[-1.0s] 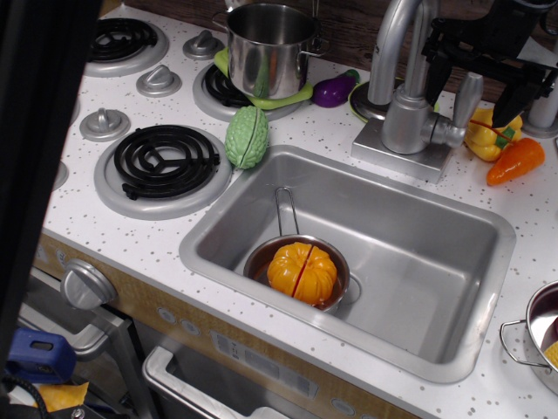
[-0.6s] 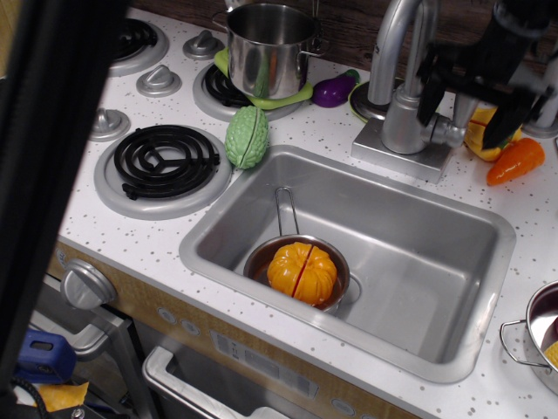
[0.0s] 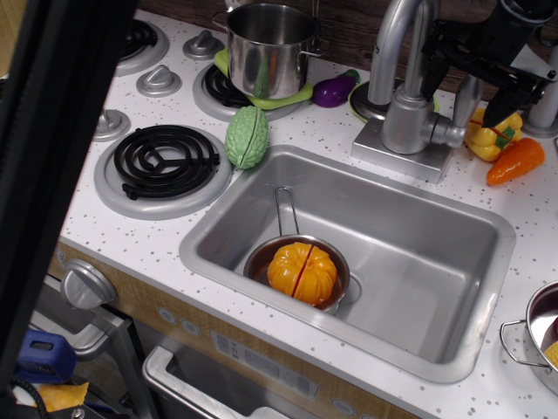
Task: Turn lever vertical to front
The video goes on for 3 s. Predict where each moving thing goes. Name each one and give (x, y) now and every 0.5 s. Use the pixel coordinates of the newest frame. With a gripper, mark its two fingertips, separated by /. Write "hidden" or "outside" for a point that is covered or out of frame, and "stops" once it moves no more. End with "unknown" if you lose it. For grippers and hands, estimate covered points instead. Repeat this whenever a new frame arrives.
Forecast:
gray faucet lever: (465, 107) (465, 107) (465, 107) (448, 143) (445, 158) stops
black robot gripper: (425, 103)/(487, 127) (441, 93)/(487, 112) (459, 86)/(481, 97) (456, 149)/(466, 153) (415, 163)/(427, 168) (391, 146)/(410, 152) (418, 127)/(470, 141)

